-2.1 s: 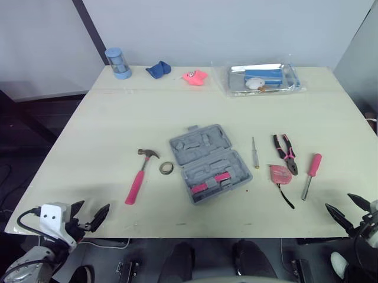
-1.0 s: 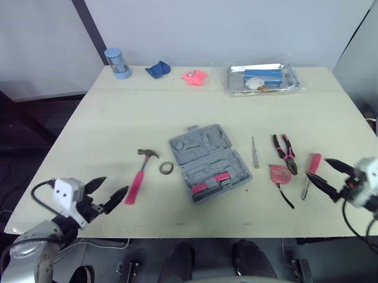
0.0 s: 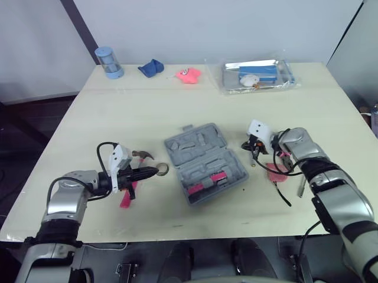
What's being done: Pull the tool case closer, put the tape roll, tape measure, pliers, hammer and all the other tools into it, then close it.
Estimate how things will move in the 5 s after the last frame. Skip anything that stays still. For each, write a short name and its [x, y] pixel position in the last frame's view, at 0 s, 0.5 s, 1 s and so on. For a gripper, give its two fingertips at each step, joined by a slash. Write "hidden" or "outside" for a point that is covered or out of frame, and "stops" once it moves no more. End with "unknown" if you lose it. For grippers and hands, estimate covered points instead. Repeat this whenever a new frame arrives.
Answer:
grey plastic tool case: [206, 163] [203, 164] [201, 164] [200, 165] [199, 165] [201, 167] [206, 175] [214, 194] [217, 204] [220, 211] [222, 213]
left gripper: [157, 168]/[159, 170] [160, 168]/[162, 170] [163, 168]/[165, 170] [164, 168]/[166, 171] [167, 169]/[170, 171] [172, 171]/[175, 171] [175, 175]/[177, 177] [181, 189]/[184, 191] [185, 195]/[188, 197] [187, 200]/[190, 202] [189, 203]/[192, 205]
right gripper: [241, 147]/[243, 144] [234, 147]/[236, 144] [226, 147]/[229, 145] [223, 147]/[225, 145] [221, 148]/[224, 146] [223, 151]/[226, 149] [228, 164]/[230, 161] [240, 185]/[242, 183] [246, 197]/[248, 196] [249, 204]/[251, 203] [251, 207]/[253, 205]

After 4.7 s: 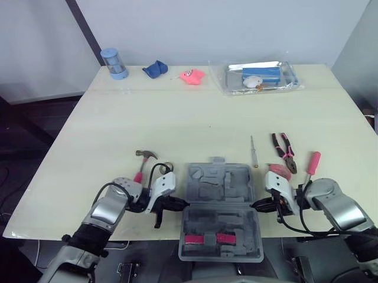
left gripper: [188, 203]/[191, 205] [190, 203]/[193, 205] [192, 204]/[195, 206] [193, 204]/[196, 206] [194, 204]/[196, 206] [194, 204]/[197, 206] [189, 204]/[192, 207] [156, 200]/[164, 205] [105, 193]/[122, 201] [86, 190]/[106, 201] [116, 174]/[127, 195]
right gripper: [250, 206]/[252, 205] [252, 207]/[254, 205] [254, 207]/[256, 205] [254, 207]/[257, 205] [255, 207]/[258, 205] [256, 207]/[258, 205] [262, 205]/[264, 202] [292, 206]/[296, 202] [334, 209]/[342, 204] [345, 205]/[361, 194] [314, 191]/[327, 171]

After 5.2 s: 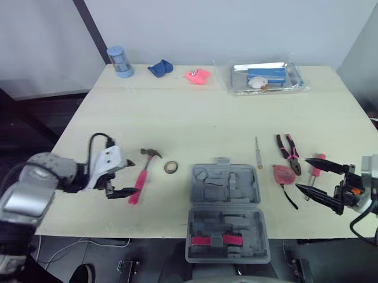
dark tape roll: [170, 167] hidden hidden hidden hidden [177, 169] [196, 174] [201, 173] [201, 173] [204, 170] [204, 170]
left gripper: [135, 164]/[140, 190] [152, 164]/[151, 190] [165, 164]/[161, 188] [168, 163]/[165, 182] [170, 163]/[169, 176] [179, 164]/[178, 174] [198, 170]/[196, 179] [203, 170]/[201, 178] [203, 170]/[202, 178] [206, 168]/[205, 176] [209, 168]/[205, 178]
right gripper: [295, 185]/[305, 160] [297, 198]/[301, 169] [298, 208]/[299, 175] [297, 207]/[298, 174] [295, 206]/[297, 172] [295, 206]/[297, 172] [296, 206]/[297, 173] [297, 209]/[297, 174] stops

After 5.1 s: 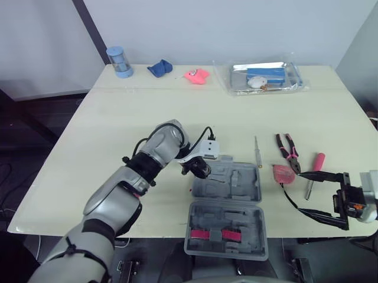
left gripper: [210, 168]/[206, 178] [212, 161]/[212, 171] [211, 159]/[212, 169] [212, 160]/[213, 169] [206, 159]/[208, 169] [169, 155]/[173, 163] [108, 183]/[116, 187] [111, 175]/[118, 181] [157, 167]/[161, 177] [180, 172]/[181, 185] [190, 180]/[189, 195]
right gripper: [298, 209]/[298, 175] [296, 208]/[298, 174] [294, 206]/[297, 173] [292, 205]/[297, 173] [294, 200]/[302, 169] [309, 186]/[325, 167] [335, 199]/[355, 185] [322, 193]/[341, 177] [291, 191]/[312, 179] [283, 191]/[301, 185] [281, 189]/[287, 186]

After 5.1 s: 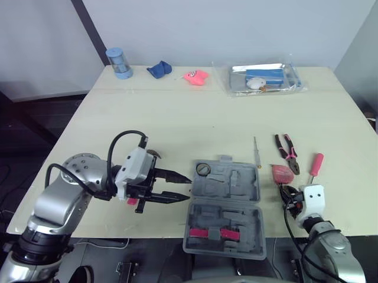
pink tape measure: [283, 174] [283, 179] [278, 197] [279, 199] [279, 199] [279, 199] [279, 199] [279, 199] [290, 200] [278, 179] [255, 173]
left gripper: [192, 182]/[191, 198] [192, 183]/[191, 199] [194, 187]/[192, 203] [193, 183]/[190, 206] [189, 176]/[182, 214] [187, 177]/[180, 216] [187, 179]/[180, 218] [187, 179]/[178, 219] [185, 177]/[178, 218] [182, 171]/[178, 208] [179, 167]/[177, 202]
right gripper: [281, 188]/[285, 186] [281, 194]/[283, 192] [274, 214]/[277, 212] [273, 248]/[289, 227] [297, 206]/[304, 181] [283, 213]/[281, 185] [282, 215]/[279, 188] [279, 213]/[276, 189] [291, 212]/[288, 189] [279, 190]/[277, 168] [257, 183]/[255, 165]

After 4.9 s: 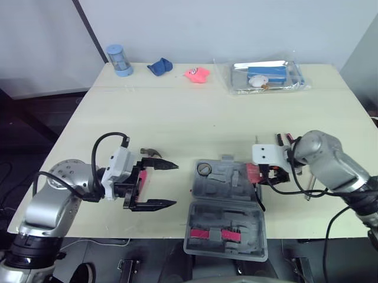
pink tape measure: [256, 173] [251, 176] [249, 175] [248, 174] [249, 174] [247, 173] [245, 173] [244, 173] [244, 174] [245, 174] [247, 174]
left gripper: [179, 167]/[177, 202] [177, 168]/[175, 202] [177, 169]/[176, 203] [177, 169]/[176, 203] [178, 170]/[177, 203] [179, 168]/[178, 202] [179, 167]/[178, 201] [180, 166]/[178, 200] [169, 163]/[172, 195] [152, 158]/[161, 185] [103, 176]/[120, 189]
right gripper: [258, 183]/[256, 165] [253, 185]/[251, 167] [251, 186]/[249, 166] [251, 187]/[250, 161] [251, 177]/[255, 155] [248, 177]/[251, 158] [245, 176]/[248, 162] [243, 178]/[245, 164] [248, 176]/[252, 162] [257, 171]/[263, 158] [321, 188]/[340, 178]

